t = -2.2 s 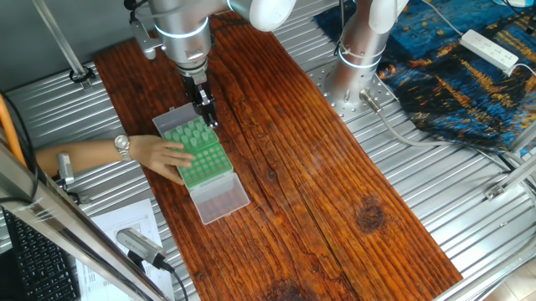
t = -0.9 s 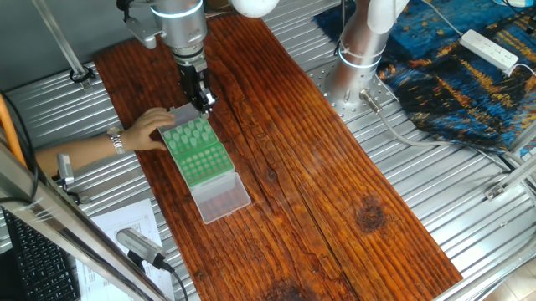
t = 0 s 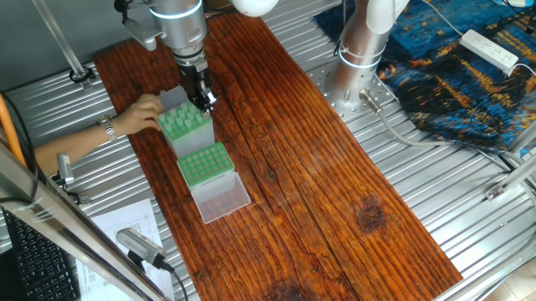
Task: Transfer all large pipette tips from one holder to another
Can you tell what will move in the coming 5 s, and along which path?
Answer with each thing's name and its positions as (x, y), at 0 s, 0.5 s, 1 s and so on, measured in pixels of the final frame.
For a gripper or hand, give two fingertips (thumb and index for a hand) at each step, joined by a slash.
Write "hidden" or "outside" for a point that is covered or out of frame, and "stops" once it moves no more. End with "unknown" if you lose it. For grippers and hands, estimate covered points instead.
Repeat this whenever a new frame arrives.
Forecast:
green perforated holder with clear lid: (213, 182) (213, 182) (213, 182) (212, 179) (211, 173) (210, 167) stops
human hand: (160, 129)/(160, 115) (159, 138)/(160, 122) (158, 147)/(160, 129) (162, 153)/(165, 136) (170, 156)/(173, 144) (178, 160)/(182, 152) (180, 159)/(184, 152) (180, 156)/(184, 150) (180, 153)/(184, 147) (179, 153)/(183, 146) (172, 146)/(175, 134)

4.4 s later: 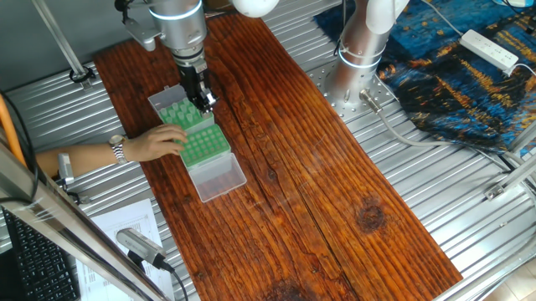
human hand: (180, 154)/(184, 148) (173, 147)/(177, 136) (166, 141)/(169, 124) (161, 131)/(163, 118) (138, 126)/(142, 112) (80, 127)/(87, 115) outside outside outside outside outside

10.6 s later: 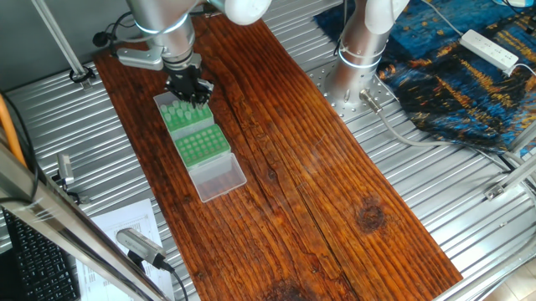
large translucent pipette tip: (205, 118) (205, 118) (205, 117) (205, 117) (206, 115) (206, 112) (205, 107) stops
gripper: (198, 107)/(195, 107) (198, 107)/(195, 106) (199, 106)/(196, 105) (200, 104)/(196, 104) (201, 102)/(197, 102) (199, 99)/(195, 99) (199, 95)/(195, 94) (197, 92)/(193, 92) (196, 89)/(193, 89) (199, 90)/(195, 90) (201, 92)/(197, 91)

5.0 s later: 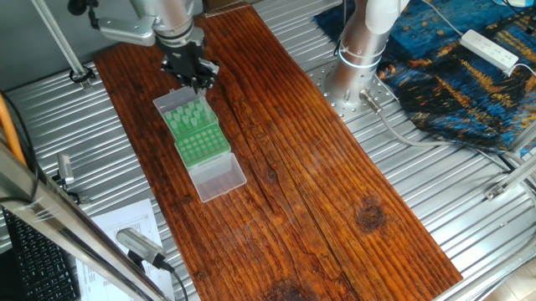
large translucent pipette tip: (206, 105) (208, 108) (211, 110) (217, 108) stops
gripper: (201, 92)/(197, 91) (202, 94)/(198, 93) (207, 93)/(204, 93) (213, 95)/(209, 94) stops

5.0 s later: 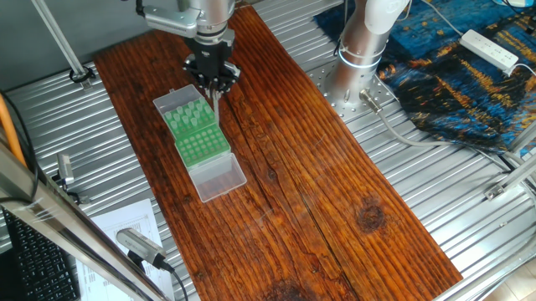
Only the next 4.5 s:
large translucent pipette tip: (216, 109) (214, 110) (213, 111) (213, 110) (214, 110) (215, 111) (216, 114) (215, 123) (214, 132) (214, 132)
gripper: (215, 96)/(211, 95) (213, 96)/(210, 95) (211, 97)/(207, 96) (212, 96)/(209, 95) (213, 98)/(209, 97) (215, 99)/(211, 98) (215, 100)/(212, 99) (218, 100)/(210, 98) (208, 100)/(200, 99) (195, 105)/(188, 105)

